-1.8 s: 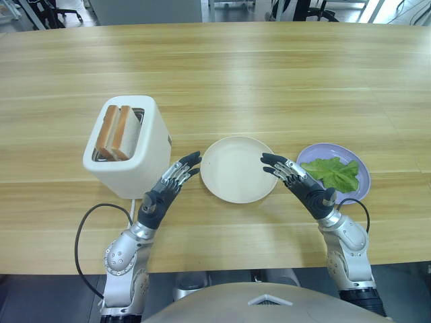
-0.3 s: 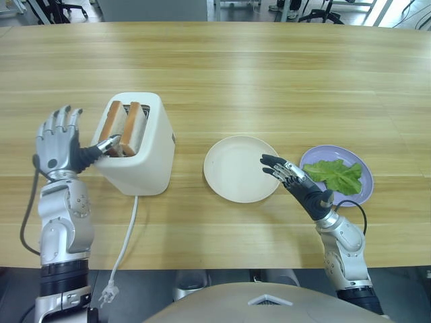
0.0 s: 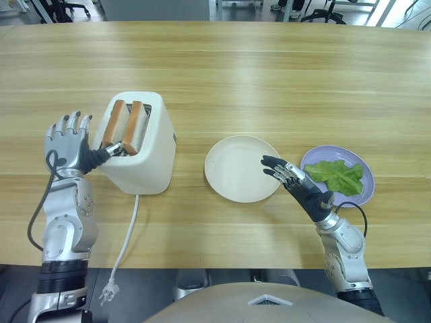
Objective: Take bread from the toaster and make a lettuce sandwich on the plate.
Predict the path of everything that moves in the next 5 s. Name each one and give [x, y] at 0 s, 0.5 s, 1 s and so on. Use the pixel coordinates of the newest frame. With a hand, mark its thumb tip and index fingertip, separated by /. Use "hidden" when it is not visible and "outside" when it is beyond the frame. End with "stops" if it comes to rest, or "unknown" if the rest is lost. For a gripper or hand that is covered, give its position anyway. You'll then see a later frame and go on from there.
white bread slice: [120, 132] [109, 115] [98, 97] [155, 106] [239, 143] [246, 167] [251, 167] [240, 170] [233, 171] stops
green lettuce leaf: [337, 175] [338, 176] [339, 177] [340, 177] [341, 177] [342, 177] [343, 177] [345, 174] [345, 170] [327, 150] [277, 143]
beige plate: [243, 169] [244, 169] [245, 168] [247, 168] [249, 168] [250, 168] [248, 168] [236, 169] [228, 170] stops
purple plate: [337, 176] [339, 176] [340, 177] [342, 177] [344, 178] [345, 177] [346, 176] [349, 172] [351, 170] stops
left robot hand: [125, 145]/[90, 116] [106, 115]/[80, 95] [86, 86]/[71, 74] [141, 88]/[133, 78] [229, 123]/[225, 113] [242, 150]/[237, 143] [248, 148]/[242, 138] [251, 139]/[238, 109] [253, 139]/[236, 90] [166, 149]/[128, 106] [122, 145]/[77, 114]
right robot hand: [330, 193]/[261, 161] [329, 194]/[261, 162] [329, 195]/[261, 162] [334, 197]/[282, 146] [332, 196]/[310, 128] [324, 185]/[324, 139] [334, 179]/[344, 146] [346, 183]/[351, 159] [359, 182]/[355, 165] [343, 158]/[339, 141] [294, 151]/[284, 131]

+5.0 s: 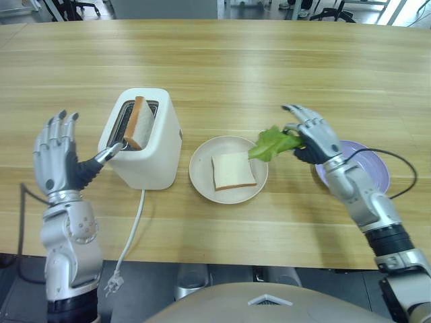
white bread slice: [140, 129] [140, 129] [138, 126] [134, 118] [132, 106] [203, 132] [232, 150] [232, 160] [229, 166] stops
green lettuce leaf: [277, 143] [243, 148] [231, 156] [231, 166] [227, 174] [228, 174] [228, 174] [226, 175] stops
left robot hand: [122, 145]/[77, 114] [146, 141]/[110, 119] [148, 134]/[121, 119] [133, 119]/[116, 110] [119, 84]/[107, 78] [188, 101]/[183, 95] [217, 124]/[212, 121] [218, 140]/[212, 137] [214, 152]/[210, 147] [210, 160]/[208, 153] [206, 168]/[207, 158]
right robot hand: [294, 151]/[284, 131] [259, 152]/[248, 134] [244, 158]/[234, 142] [239, 166]/[233, 148] [232, 169]/[229, 138] [270, 176]/[255, 125] [268, 243]/[235, 176] [248, 226]/[229, 178] [238, 200]/[232, 170] [246, 194]/[240, 172] [254, 188]/[247, 174]

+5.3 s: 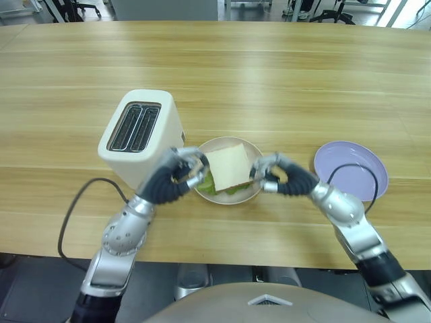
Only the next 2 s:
white bread slice: [231, 171] [230, 159] [230, 147] [231, 136] [234, 125]
white bread slice: [230, 168] [230, 155] [230, 142] [232, 131] [235, 120]
green lettuce leaf: [225, 178] [225, 165] [224, 152] [226, 140] [228, 130]
beige plate: [228, 170] [227, 157] [227, 144] [229, 133] [233, 123]
left robot hand: [204, 172]/[206, 161] [209, 174]/[211, 164] [214, 175]/[216, 167] [215, 173]/[218, 160] [215, 168]/[218, 147]
right robot hand: [259, 184]/[252, 175] [248, 185]/[242, 176] [237, 185]/[232, 176] [240, 175]/[234, 166] [251, 157]/[246, 148]

